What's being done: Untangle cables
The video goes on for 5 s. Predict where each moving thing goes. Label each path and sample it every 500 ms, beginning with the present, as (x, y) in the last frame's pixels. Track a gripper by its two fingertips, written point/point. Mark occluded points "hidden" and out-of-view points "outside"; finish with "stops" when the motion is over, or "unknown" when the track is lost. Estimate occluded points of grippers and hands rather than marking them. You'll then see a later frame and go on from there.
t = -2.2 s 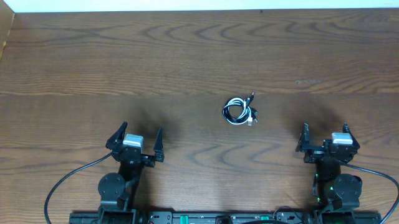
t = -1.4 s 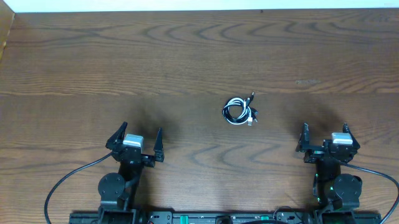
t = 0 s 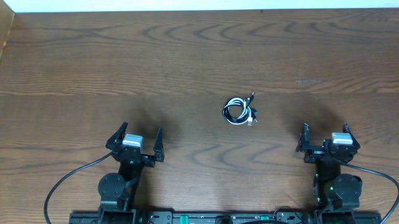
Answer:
white USB cable: (240, 111) (240, 111) (240, 111) (240, 111) (240, 111) (240, 111) (242, 115) (244, 120) (242, 130) (240, 141) (244, 144)
black USB cable: (239, 111) (239, 111) (239, 111) (239, 111) (239, 111) (239, 111) (241, 114) (244, 120) (242, 130) (241, 140) (244, 142)
thin black cable: (238, 111) (238, 111) (238, 111) (238, 111) (238, 111) (238, 111) (239, 114) (242, 120) (240, 130) (239, 140) (242, 142)
robot's left gripper: (128, 123)/(160, 130) (130, 126)/(161, 131) (132, 112)/(163, 115) (140, 132)/(170, 136) (157, 96)/(184, 100) (195, 88)/(219, 96) (218, 102)/(235, 111) (228, 112)/(230, 113) (229, 125)/(230, 125) (232, 134)/(233, 135) (240, 135)/(240, 135)
robot's right gripper: (305, 124)/(342, 126) (305, 124)/(342, 126) (305, 119)/(341, 122) (300, 115)/(335, 118) (291, 113)/(324, 114) (291, 113)/(324, 114) (291, 113)/(323, 115) (290, 114)/(322, 115) (277, 116)/(307, 116) (259, 122)/(282, 119) (248, 137)/(262, 131)

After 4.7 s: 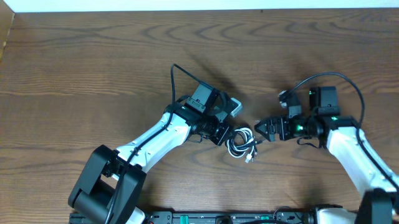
white USB cable: (242, 143) (245, 144) (245, 143) (244, 141) (246, 139) (248, 131) (249, 121) (243, 119) (243, 118) (241, 119) (237, 122)
black USB cable: (243, 142) (244, 142) (244, 142) (244, 141) (246, 139) (247, 132) (247, 120) (241, 118) (239, 118) (238, 120) (235, 124)
thin black cable: (240, 142) (243, 142) (243, 142) (243, 141) (244, 139) (245, 133) (246, 121) (239, 119) (238, 120) (236, 122) (230, 125)
robot's left gripper: (235, 135)/(235, 136) (241, 136)/(241, 136) (236, 131)/(237, 131) (238, 130)/(238, 130) (244, 128)/(244, 129) (225, 130)/(235, 137) (225, 122)/(236, 131) (221, 119)/(233, 126) (226, 115)/(238, 123) (231, 118)/(239, 122) (217, 124)/(218, 124)
robot's right gripper: (255, 128)/(275, 124) (249, 136)/(258, 131) (252, 133)/(260, 129) (242, 135)/(250, 126) (244, 133)/(248, 127) (245, 115)/(245, 115) (240, 115)/(240, 115) (236, 112)/(236, 112) (235, 112)/(235, 112) (236, 111)/(236, 111) (243, 114)/(243, 114)

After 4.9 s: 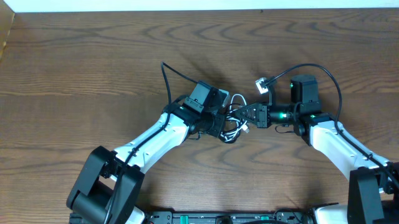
white USB cable: (235, 122) (243, 124) (260, 116) (248, 126) (236, 136) (229, 137) (228, 126) (230, 120) (233, 118) (233, 123) (233, 129)
black USB cable: (233, 125) (243, 121) (257, 115) (250, 119) (243, 122) (241, 121) (248, 113) (265, 110) (288, 111) (282, 110) (268, 109)
thin black cable: (231, 126) (228, 119) (229, 110) (230, 119) (230, 129) (229, 130) (226, 120) (208, 108) (181, 94) (191, 97) (211, 106)
robot's left gripper: (222, 123)/(222, 124) (213, 117)/(214, 117) (210, 109)/(211, 109) (220, 111)/(220, 112) (239, 114)/(240, 115) (236, 116)/(237, 117) (210, 106)/(211, 107) (193, 95)/(194, 95) (132, 81)/(133, 81) (162, 81)/(163, 81) (190, 97)/(210, 100)
robot's right gripper: (237, 112)/(237, 112) (277, 127)/(277, 127) (296, 115)/(300, 117) (260, 110)/(272, 110) (246, 114)/(259, 111) (257, 120)/(257, 120) (288, 114)/(288, 114) (319, 89)/(319, 89) (381, 114)/(381, 114) (363, 104)/(363, 104) (334, 98)/(334, 98)

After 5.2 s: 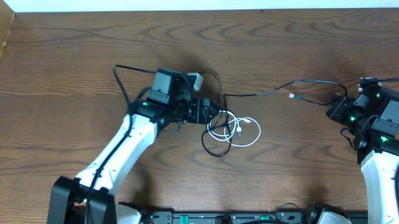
white USB cable: (232, 129) (233, 129) (234, 126) (242, 128) (241, 132) (241, 134) (241, 136) stops
black USB cable: (267, 108) (268, 105) (265, 109) (262, 117) (264, 132) (264, 137) (263, 138) (261, 138) (256, 138) stops
thin black cable: (214, 103) (213, 100) (205, 91) (223, 99) (234, 106) (235, 108) (234, 108) (234, 110) (233, 110) (233, 111) (233, 114)
robot's left gripper: (198, 107)/(218, 110) (202, 114)/(223, 119) (208, 117)/(214, 119) (226, 122)/(227, 123) (235, 119)/(236, 119) (235, 120)/(236, 120) (236, 122)/(237, 122) (239, 124)/(239, 124) (239, 124)/(240, 125) (239, 124)/(240, 124) (237, 127)/(238, 127)
robot's right gripper: (333, 98)/(333, 98) (333, 99)/(333, 99) (333, 99)/(333, 99) (309, 96)/(320, 101) (264, 99)/(274, 101) (246, 102)/(255, 107) (243, 104)/(249, 107) (240, 107)/(245, 109) (236, 110)/(240, 117) (239, 114)/(240, 116) (242, 114)/(242, 114)

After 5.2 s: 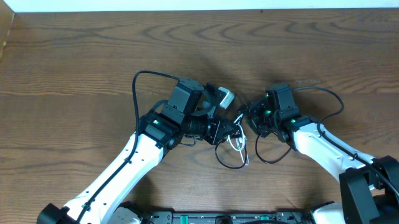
white USB cable: (239, 139) (237, 137) (245, 144) (244, 149) (240, 146) (237, 144) (236, 145) (235, 146) (234, 144) (231, 136) (238, 136)
thin black cable: (233, 116) (231, 114) (233, 122) (234, 127) (233, 127) (233, 127) (232, 128) (230, 128) (229, 127) (226, 121) (231, 118)
robot's left gripper: (236, 128)/(237, 128) (237, 124)/(238, 124) (245, 128)/(245, 128) (240, 129)/(240, 129) (217, 130)/(218, 130) (227, 129)/(227, 130) (229, 131)/(229, 132) (230, 129)/(231, 130) (232, 123)/(233, 124) (223, 114)/(224, 115) (232, 118)/(232, 119)
robot's right gripper: (240, 109)/(247, 120) (238, 109)/(245, 120) (233, 104)/(236, 112) (239, 120)/(239, 120) (261, 103)/(263, 103) (240, 117)/(248, 109) (229, 116)/(240, 101) (220, 120)/(226, 107) (223, 111)/(223, 111) (243, 106)/(247, 103) (235, 111)/(242, 105)

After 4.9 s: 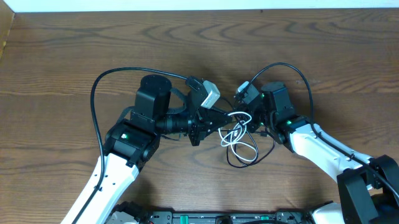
white USB cable: (238, 136) (237, 137) (233, 141) (234, 140) (232, 139) (229, 138) (233, 140) (238, 142) (231, 135) (214, 127) (186, 128)
black USB cable: (250, 139) (250, 140) (249, 141) (249, 141) (248, 139) (249, 137) (250, 137) (253, 138) (261, 126) (283, 107) (324, 96)
thin black cable: (231, 118) (230, 118) (228, 120) (229, 121) (228, 120) (225, 117) (228, 118) (233, 121) (232, 115) (225, 106) (206, 101)
robot's left gripper: (231, 117)/(232, 118) (232, 119)/(232, 120) (232, 119)/(232, 120) (233, 119)/(234, 120) (231, 120)/(232, 121) (225, 115)/(226, 116) (233, 115)/(234, 116) (237, 123)/(237, 124) (223, 121)/(223, 122) (182, 108)/(183, 109) (161, 98)/(162, 98)
robot's right gripper: (235, 112)/(241, 106) (232, 119)/(239, 111) (232, 120)/(238, 108) (230, 109)/(233, 103) (238, 105)/(238, 105) (252, 96)/(252, 96) (240, 113)/(246, 102) (238, 108)/(242, 99) (261, 93)/(261, 93) (327, 89)/(327, 89) (375, 103)/(375, 103)

